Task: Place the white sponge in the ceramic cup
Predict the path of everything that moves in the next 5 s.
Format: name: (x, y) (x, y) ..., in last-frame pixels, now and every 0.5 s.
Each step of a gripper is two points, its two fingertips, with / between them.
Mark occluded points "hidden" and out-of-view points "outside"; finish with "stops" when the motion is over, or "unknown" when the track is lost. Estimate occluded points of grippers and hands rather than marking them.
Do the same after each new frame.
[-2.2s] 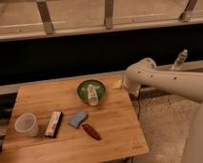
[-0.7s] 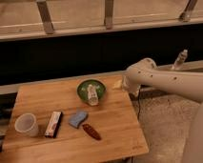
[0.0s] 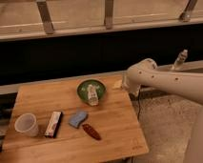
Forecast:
robot's right gripper: (115, 89)/(135, 93) (100, 88)/(120, 90) (87, 90)/(108, 91) (87, 91)/(108, 91) (80, 101)/(101, 97) (78, 109)/(100, 104) (75, 111)/(97, 107) (69, 119)/(89, 115) (69, 117)/(90, 113) (72, 115)/(90, 113) (77, 115)/(83, 114)

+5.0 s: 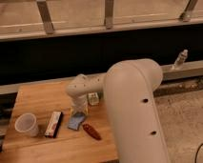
blue-gray sponge: (77, 121) (75, 121) (68, 112) (60, 104) (50, 102) (48, 101) (40, 99) (28, 100) (25, 104) (22, 108) (21, 112)
robot's right gripper: (77, 115)/(83, 114) (78, 114)/(79, 114) (74, 106)/(76, 106) (62, 94)/(64, 94) (53, 91)/(54, 91) (53, 91)/(54, 91) (42, 87)/(44, 87) (26, 87)/(28, 86) (25, 90)/(26, 89) (21, 94)/(22, 93) (20, 98)/(21, 97)

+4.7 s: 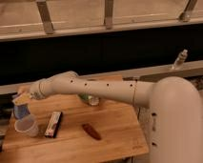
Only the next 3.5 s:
blue-gray sponge: (22, 110) (20, 114) (20, 118) (21, 116) (23, 114) (23, 114) (23, 115) (24, 120)
robot's right gripper: (20, 95)/(21, 94) (20, 100)/(21, 99) (20, 103)/(21, 102) (20, 102)/(21, 101) (22, 99)/(23, 98) (18, 104)/(26, 94) (17, 108)/(29, 91) (17, 108)/(29, 91)

